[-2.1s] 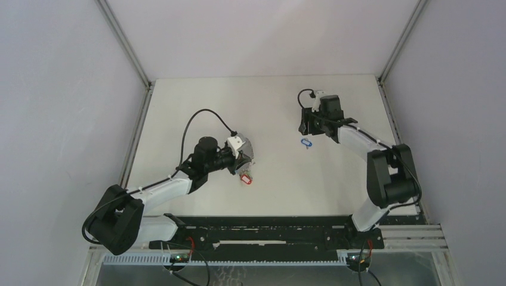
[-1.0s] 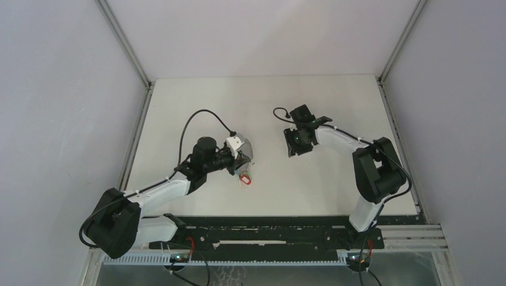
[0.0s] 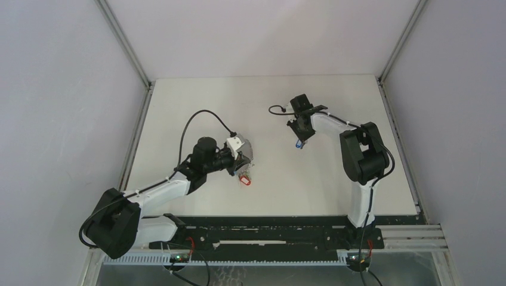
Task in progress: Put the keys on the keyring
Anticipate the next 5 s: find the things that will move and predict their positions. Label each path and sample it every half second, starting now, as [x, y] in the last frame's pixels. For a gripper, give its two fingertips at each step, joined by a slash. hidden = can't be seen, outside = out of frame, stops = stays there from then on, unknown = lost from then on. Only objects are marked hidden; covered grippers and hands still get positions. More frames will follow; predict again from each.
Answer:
key with blue tag: [300, 144] [300, 144] [300, 145] [293, 151] [286, 158] [276, 164] [272, 166] stops
robot's right gripper: [303, 140]/[306, 138] [303, 139]/[305, 138] [303, 139]/[303, 139] [301, 143]/[301, 143] [293, 152]/[293, 152] [278, 161]/[279, 161] [273, 166]/[273, 165] [274, 166]/[277, 163] [277, 162]/[284, 157] [275, 167]/[280, 165] [274, 167]/[277, 166]

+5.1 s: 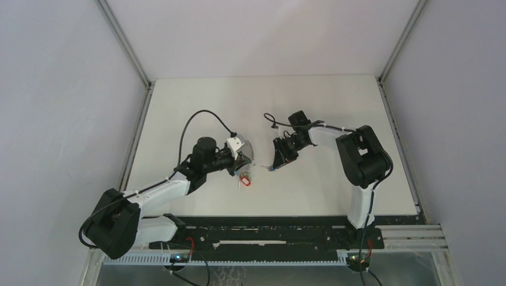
key with blue tag: [270, 167] [270, 168] [269, 169] [268, 170] [273, 171] [287, 175] [298, 182] [289, 175] [296, 173] [310, 174] [297, 169]
robot's right gripper: [273, 167]/[276, 167] [273, 168]/[275, 167] [270, 169]/[272, 168] [267, 170]/[269, 169] [274, 170]/[275, 170] [292, 171]/[292, 171] [301, 181]/[301, 180] [291, 167]/[292, 166] [299, 166]/[299, 165] [315, 171]/[315, 171] [296, 164]/[297, 163]

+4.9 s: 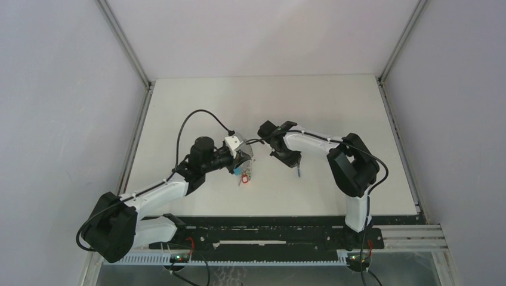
key with blue tag: [298, 169] [291, 169] [291, 170] [287, 164] [286, 163] stops
robot's right gripper: [298, 164]/[298, 164] [288, 164]/[289, 163] [286, 162]/[287, 162] [286, 156]/[287, 156] [286, 157]/[286, 157] stops

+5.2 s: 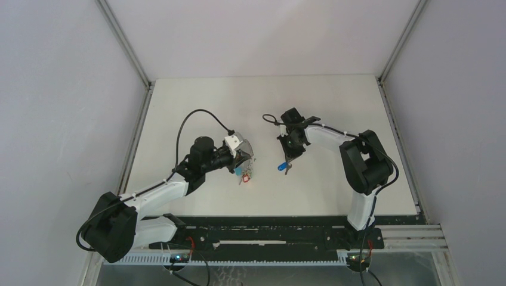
key with blue tag: [284, 167] [284, 167] [284, 165] [284, 161] [284, 155] [276, 159] [267, 169] stops
large metal keyring: [245, 152] [245, 152] [245, 152] [246, 152] [247, 154] [249, 160] [252, 163] stops
key with red tag: [245, 178] [245, 178] [245, 178] [246, 179] [247, 181] [244, 185] [247, 186] stops
key with light blue tag: [239, 171] [239, 171] [239, 171] [239, 172] [239, 174] [236, 179] [239, 180] [242, 180] stops
robot's left gripper: [250, 156]/[250, 156] [250, 156]/[250, 156] [250, 156]/[250, 156] [251, 157]/[251, 157] [252, 159]/[252, 159] [252, 169]/[252, 169] [255, 171]/[255, 171] [258, 168]/[258, 168] stops
robot's right gripper: [287, 161]/[288, 161] [287, 162]/[288, 161] [287, 163]/[288, 162] [288, 154]/[288, 154] [286, 150]/[287, 149] [275, 158]/[275, 157] [266, 167]/[266, 167] stops

